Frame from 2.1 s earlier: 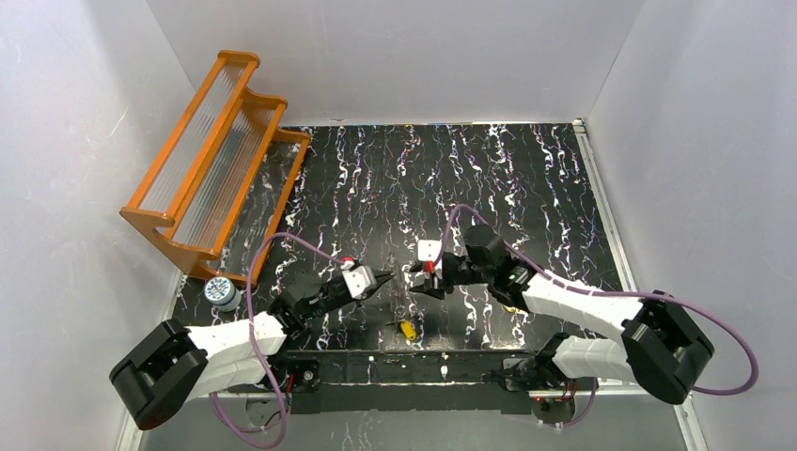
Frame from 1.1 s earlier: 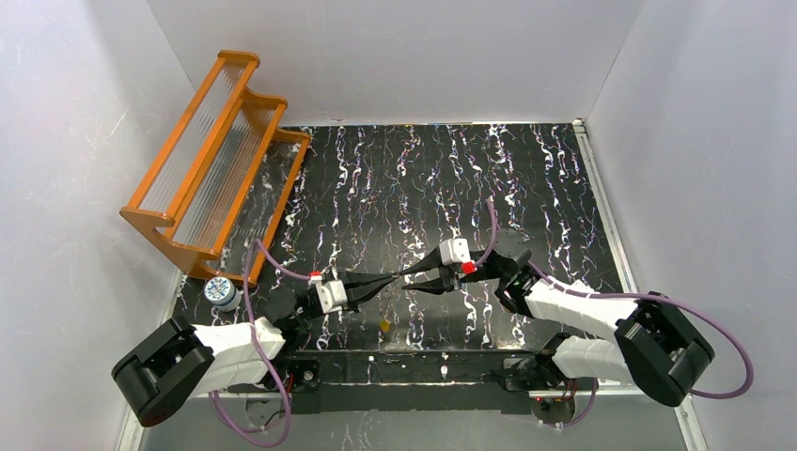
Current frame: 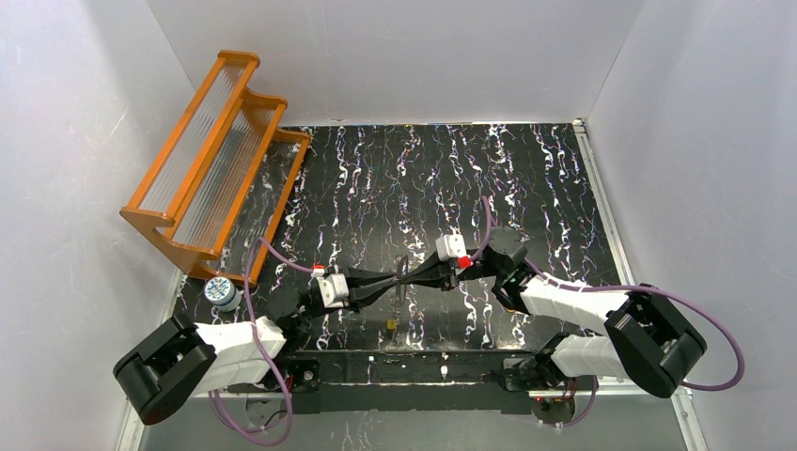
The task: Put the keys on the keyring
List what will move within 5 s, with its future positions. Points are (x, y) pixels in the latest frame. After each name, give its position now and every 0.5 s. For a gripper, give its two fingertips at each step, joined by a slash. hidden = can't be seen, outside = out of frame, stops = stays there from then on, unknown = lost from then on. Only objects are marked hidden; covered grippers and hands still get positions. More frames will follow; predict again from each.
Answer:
large metal keyring with yellow tag: (400, 287) (400, 290) (394, 299) (394, 299) (401, 298) (405, 293) (408, 292) (408, 292) (408, 292) (416, 279) (425, 262)
robot's left gripper: (397, 273)/(399, 280) (396, 274)/(398, 280) (398, 278)/(399, 280) (399, 279)/(399, 281) (398, 278)/(399, 281) (394, 269)/(399, 281) (397, 273)/(400, 280) (400, 269)/(402, 275) (399, 267)/(403, 276) (389, 259)/(394, 269) (395, 264)/(400, 277)
robot's right gripper: (398, 279)/(398, 279) (399, 279)/(399, 279) (400, 285)/(398, 276) (399, 286)/(398, 277) (398, 277)/(398, 277) (402, 271)/(402, 271) (403, 273)/(403, 273) (404, 272)/(404, 272) (404, 272)/(404, 272) (408, 274)/(408, 274) (422, 246)/(422, 246)

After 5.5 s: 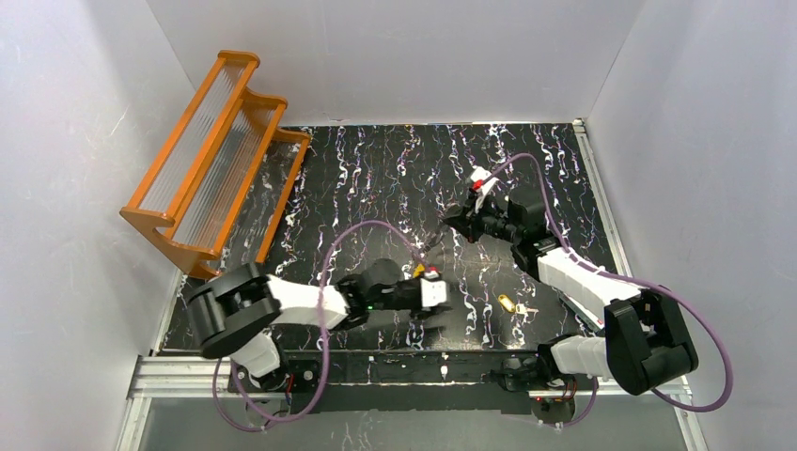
large metal keyring with yellow tag: (436, 244) (445, 246) (453, 247) stops
key with yellow tag: (514, 305) (514, 305) (514, 305) hidden hidden (436, 311) stops
robot's left gripper: (452, 292)/(454, 308) (501, 312)/(500, 330) (516, 302)/(516, 323) (522, 298)/(524, 315) (504, 302)/(506, 310) (445, 306)/(448, 312) (424, 278)/(436, 289) (425, 300)/(433, 305) (426, 305)/(433, 309) (426, 308)/(433, 312) (429, 313)/(434, 316)
robot's right gripper: (444, 218)/(444, 218) (465, 220)/(465, 220) (469, 219)/(469, 219) (471, 218)/(471, 218) (470, 219)/(470, 219) (467, 222)/(467, 222) stops

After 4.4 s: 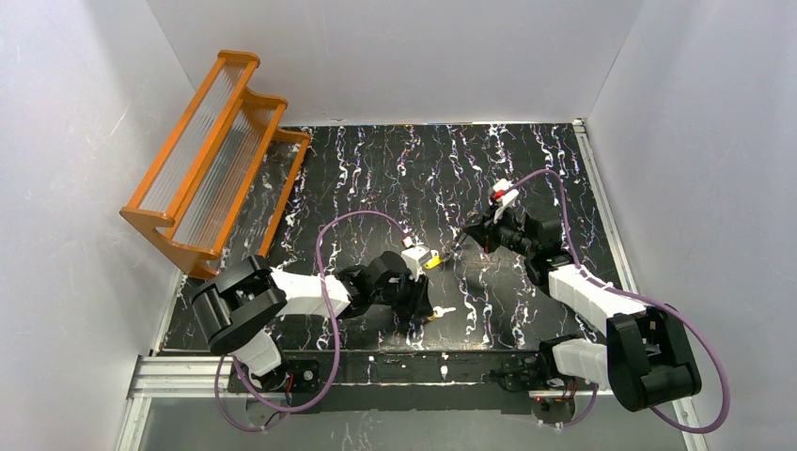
large metal keyring with yellow tag: (452, 247) (453, 247) (453, 247) (450, 249) (436, 254) (426, 270) (421, 280) stops
key with yellow tag: (437, 311) (437, 311) (439, 313) (432, 306) (403, 270) (408, 269) (411, 272) stops
robot's left gripper: (426, 307)/(433, 312) (428, 312)/(433, 315) (433, 313)/(435, 314) (432, 299)/(433, 300) (399, 261)/(400, 262) (403, 262)/(404, 264) (412, 264)/(413, 266) (413, 262)/(414, 264) (417, 265)/(418, 267) (415, 269)/(416, 271) (412, 270)/(413, 272)
robot's right gripper: (464, 227)/(464, 227) (464, 227)/(464, 227) (464, 227)/(464, 227) (461, 231)/(461, 231) (443, 235)/(443, 235) (425, 257)/(425, 257) (423, 262)/(423, 262) (423, 264)/(423, 264) stops

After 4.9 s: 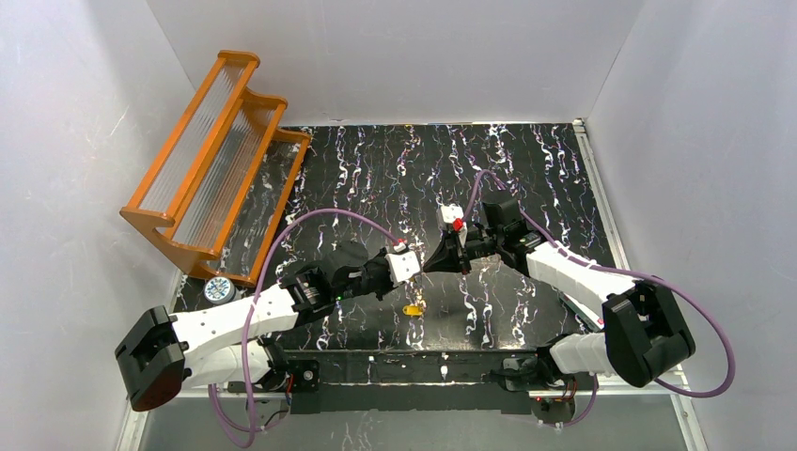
robot's left gripper: (412, 271)/(413, 273) (414, 269)/(414, 271) (419, 272)/(419, 274) (414, 273)/(415, 275) (411, 276)/(412, 278) (401, 284)/(402, 286) (403, 268)/(404, 270) (409, 271)/(409, 273) (409, 274)/(410, 276) stops

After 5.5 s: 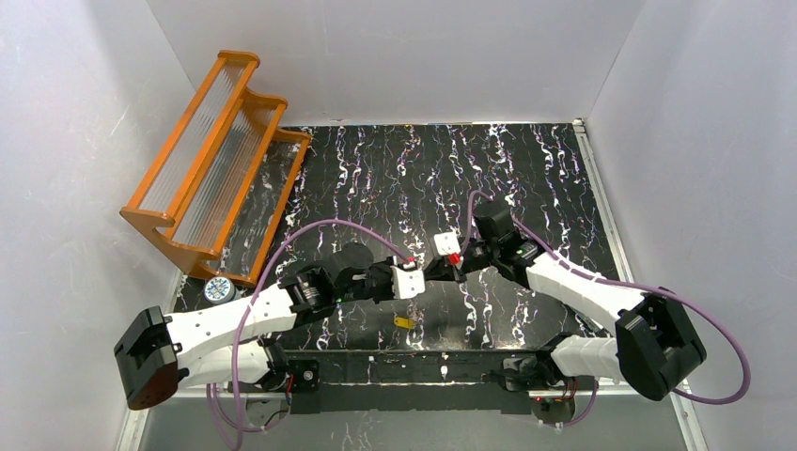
robot's left gripper: (412, 277)/(413, 279) (411, 281)/(412, 283) (411, 283)/(411, 285) (407, 282)/(407, 284) (403, 287)/(403, 289) (405, 282)/(406, 284) (410, 282)/(411, 285) (411, 286)/(412, 288) (410, 289)/(411, 292) stops

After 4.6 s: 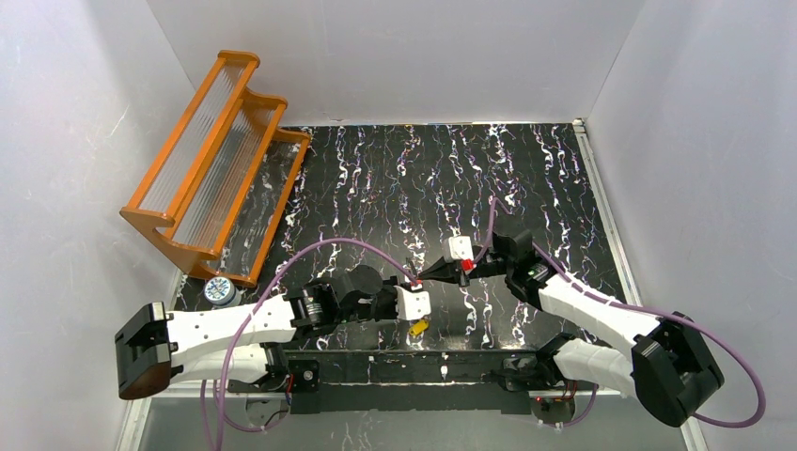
large metal keyring with yellow tag: (417, 293) (419, 296) (418, 298) (417, 299) (405, 308) (395, 308) stops
robot's left gripper: (409, 292)/(410, 294) (402, 284)/(404, 294) (391, 264)/(403, 285) (389, 257)/(403, 269) (375, 246)/(399, 258) (349, 238)/(385, 241) (335, 276)/(363, 261) (319, 273)/(347, 256) (319, 272)/(346, 254) (322, 269)/(349, 252) (346, 267)/(364, 250)
robot's right gripper: (418, 276)/(418, 276) (418, 277)/(418, 277) (420, 284)/(420, 284) (421, 286)/(421, 286) (416, 285)/(418, 267) (422, 229)/(448, 210) (419, 250)/(442, 242) (369, 277)/(382, 267) (380, 279)/(386, 274) (385, 273)/(385, 273) (390, 263)/(390, 263)

